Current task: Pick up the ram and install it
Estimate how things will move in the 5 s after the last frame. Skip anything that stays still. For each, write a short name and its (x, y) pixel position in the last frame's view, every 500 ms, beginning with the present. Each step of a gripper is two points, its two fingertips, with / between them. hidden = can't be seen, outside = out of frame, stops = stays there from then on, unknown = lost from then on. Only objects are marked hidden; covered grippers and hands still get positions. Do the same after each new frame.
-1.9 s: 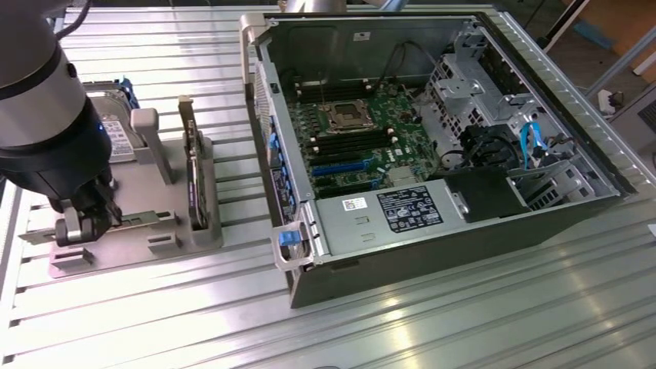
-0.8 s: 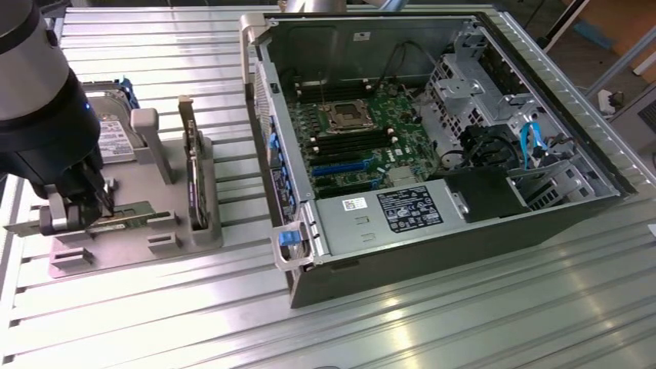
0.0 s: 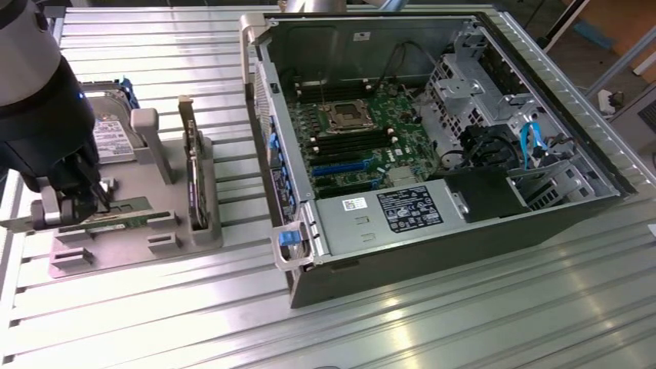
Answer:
green RAM stick: (75, 214) (71, 211) (68, 209) (65, 206) (61, 202) (56, 198) (53, 195) (50, 191) (45, 188) (42, 183) (38, 180)
gripper: (98, 201)/(98, 203) (96, 199)/(96, 200) (93, 195)/(93, 197) (91, 192)/(90, 194) (88, 189)/(88, 191) (84, 184)/(84, 186) (81, 180)/(81, 182) (77, 176)/(77, 178) (74, 172)/(74, 174) (70, 167)/(70, 169) (67, 163)/(66, 165)

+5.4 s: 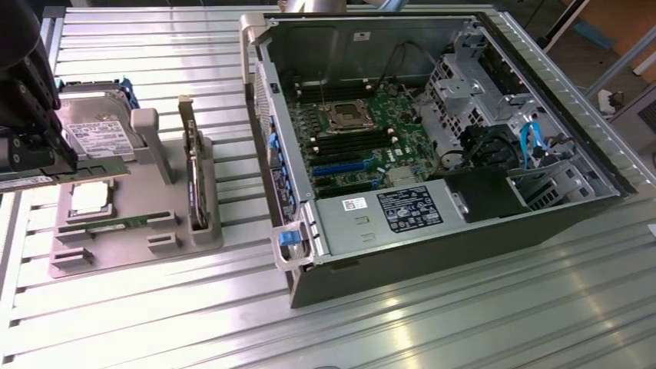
green RAM stick: (36, 177) (44, 176) (51, 174) (59, 173) (69, 172) (82, 170) (97, 168) (129, 165) (181, 158) (222, 153) (256, 150)
gripper: (65, 162)/(65, 164) (65, 162)/(65, 164) (71, 161)/(71, 163) (85, 159)/(85, 161) (99, 158)/(99, 160) (113, 156)/(113, 158) (128, 154)/(128, 156) (153, 151)/(153, 153) (203, 145)/(203, 147) (243, 140)/(243, 142) (280, 136)/(280, 137)

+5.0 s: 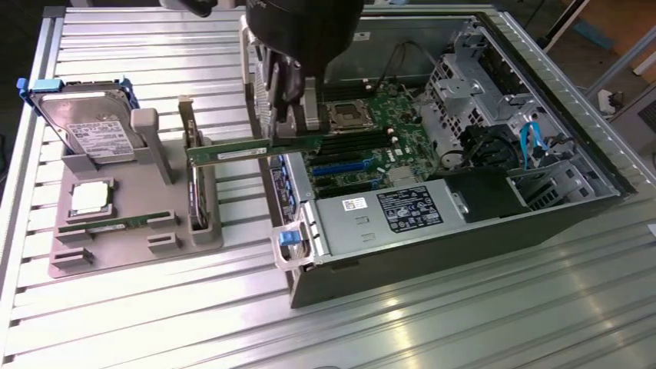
green RAM stick: (256, 150) (270, 148) (284, 146) (297, 145) (315, 142) (329, 140) (341, 138) (352, 137) (362, 135) (373, 133) (384, 133)
gripper: (280, 136)/(280, 137) (294, 134)/(294, 136) (308, 132)/(309, 134) (321, 131)/(322, 132) (336, 129)/(337, 131) (349, 127)/(349, 129) (360, 126)/(361, 128) (372, 125)/(373, 126) (384, 123)/(385, 125) (395, 122)/(395, 123) (407, 120)/(407, 122)

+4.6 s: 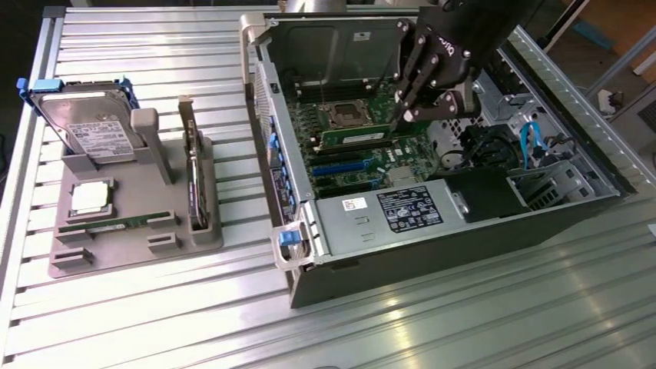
green RAM stick: (375, 133) (386, 132) (398, 131) (408, 129) (409, 129) (410, 129) (407, 125) (405, 121) (404, 117) (401, 112) (399, 107)
gripper: (397, 122)/(398, 123) (409, 120)/(409, 122) (420, 119)/(420, 120) (428, 118)/(429, 119) (429, 118)/(430, 119) (429, 117)/(430, 119) (427, 113)/(428, 115) (425, 109)/(426, 111) (422, 105)/(423, 107) (420, 101)/(420, 103) (417, 97)/(418, 98)

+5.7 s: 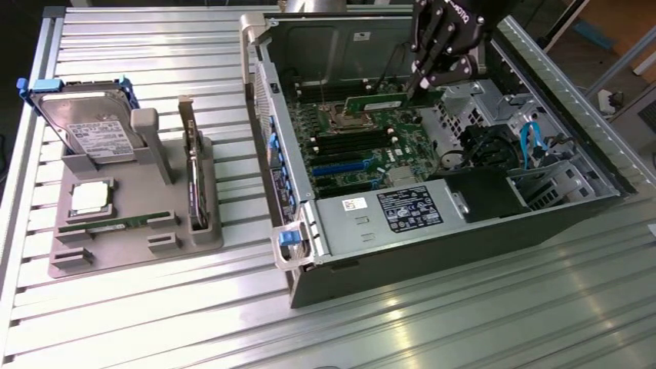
green RAM stick: (396, 100) (389, 91) (383, 82) (382, 79) (380, 76) (379, 73) (378, 73) (377, 75) (376, 76) (375, 83) (372, 89)
gripper: (413, 90)/(414, 91) (407, 80)/(408, 81) (402, 70)/(403, 71) (399, 64)/(399, 65) (397, 60)/(397, 61) (397, 60)/(397, 61) (397, 60)/(397, 61) (397, 60)/(397, 61) (395, 63)/(396, 64) (393, 70)/(393, 71) (390, 76)/(391, 77)

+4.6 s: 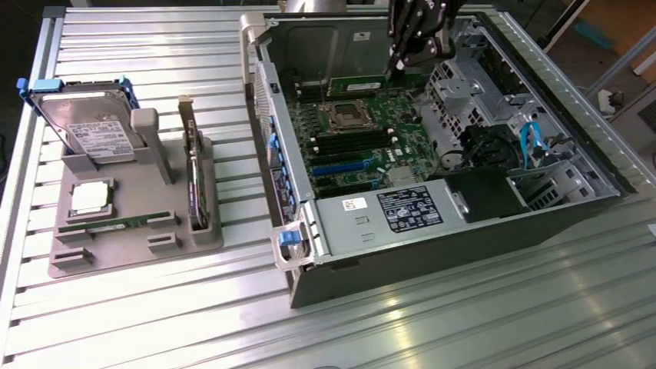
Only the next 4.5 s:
green RAM stick: (374, 84) (372, 90) (370, 96) (367, 104) (366, 106) (365, 109) (365, 109) (367, 109) (370, 109) (373, 110)
gripper: (392, 71)/(393, 72) (390, 78)/(390, 79) (387, 85)/(388, 86) (385, 91)/(386, 93) (384, 95)/(384, 96) (383, 97)/(384, 98) (383, 97)/(384, 98) (383, 97)/(384, 98) (390, 97)/(390, 98) (390, 98)/(391, 99)

